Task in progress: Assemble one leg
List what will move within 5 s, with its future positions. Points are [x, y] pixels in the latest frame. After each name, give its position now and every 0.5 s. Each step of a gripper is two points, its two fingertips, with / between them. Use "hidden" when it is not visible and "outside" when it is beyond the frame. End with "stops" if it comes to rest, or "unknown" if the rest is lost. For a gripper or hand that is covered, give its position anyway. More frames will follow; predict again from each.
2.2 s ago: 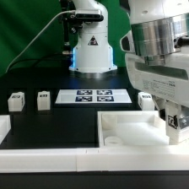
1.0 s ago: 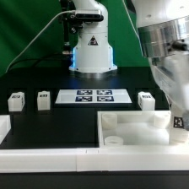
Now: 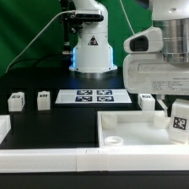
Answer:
white table leg with tags: [180, 122] [180, 122] [181, 123] [181, 123] [183, 123] [185, 122] [181, 123] [180, 124] [180, 124] [181, 124] [183, 124]
gripper: [176, 116]/outside [182, 117]/outside [187, 118]/outside [169, 120]/outside [167, 121]/outside [175, 121]/outside [172, 122]/[187, 125] [177, 121]/[186, 126] [167, 122]/outside [172, 124]/outside [178, 124]/outside

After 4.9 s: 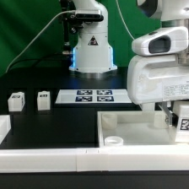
white table leg with tags: [184, 123] [178, 124] [179, 124] [178, 124] [180, 125] [180, 125] [179, 125] [179, 125] [180, 125] stops
gripper: [176, 124]/outside [171, 125]/outside [175, 123]/[186, 127] [177, 122]/outside [164, 124]/outside [166, 126]/outside [173, 126]/outside [173, 125]/[187, 129] [180, 124]/[185, 130] [173, 122]/outside [164, 125]/outside

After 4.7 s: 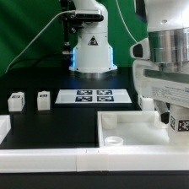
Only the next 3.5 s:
white table leg with tags: [181, 125] [181, 125] [181, 125] [174, 125] [167, 124] [158, 124] [154, 123] [154, 123]
white square tabletop: [142, 133] [142, 133] [142, 133] [138, 132] [133, 131] [128, 130] [126, 129] [126, 129]
gripper: [168, 123]/outside [162, 127]/outside [163, 130]/outside [171, 129]/[187, 128] [161, 127]/[177, 130] [148, 125]/[162, 130] [140, 123]/[172, 133] [143, 117]/[176, 127]

